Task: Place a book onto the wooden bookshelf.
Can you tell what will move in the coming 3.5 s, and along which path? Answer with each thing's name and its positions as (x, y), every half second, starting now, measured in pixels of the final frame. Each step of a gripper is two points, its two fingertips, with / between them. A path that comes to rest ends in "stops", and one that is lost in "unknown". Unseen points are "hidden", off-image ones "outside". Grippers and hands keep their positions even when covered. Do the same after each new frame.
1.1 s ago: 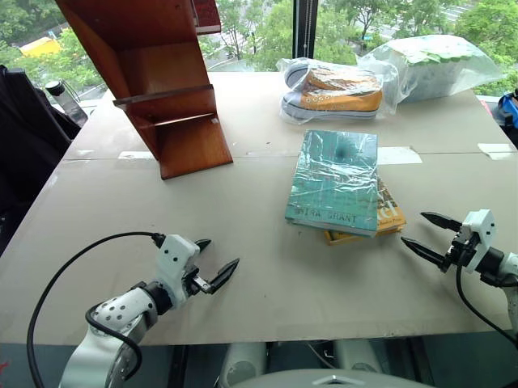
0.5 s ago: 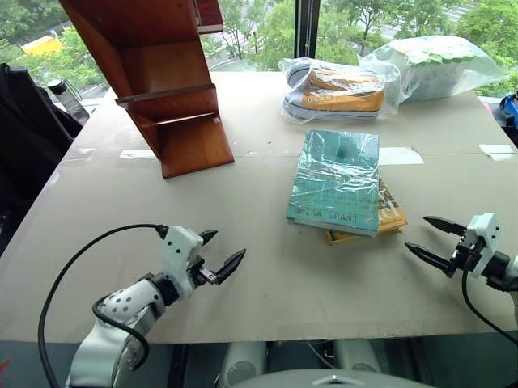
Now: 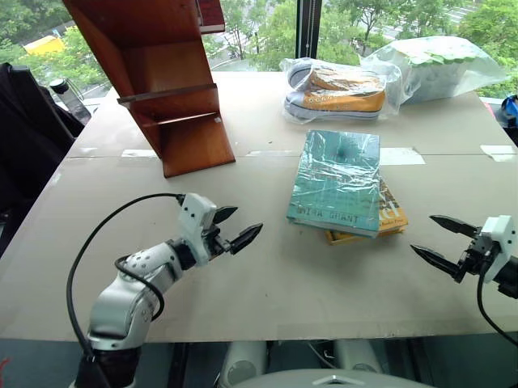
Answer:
teal plastic-wrapped book: (336, 181) (336, 181) (337, 178) (346, 140) (298, 69) (245, 35) (222, 53) (200, 72)
left gripper: (238, 207)/(263, 224) (294, 201)/(304, 194) (311, 195)/(320, 182) (314, 167)/(318, 159) (252, 94)/(252, 79) (197, 52)/(193, 33) (179, 67)/(176, 49) (162, 83)/(159, 64)
right gripper: (429, 217)/(410, 245) (430, 198)/(411, 236) (435, 197)/(416, 236) (435, 184)/(416, 224) (417, 140)/(408, 174) (401, 103)/(398, 133) (401, 108)/(397, 137) (402, 113)/(396, 141)

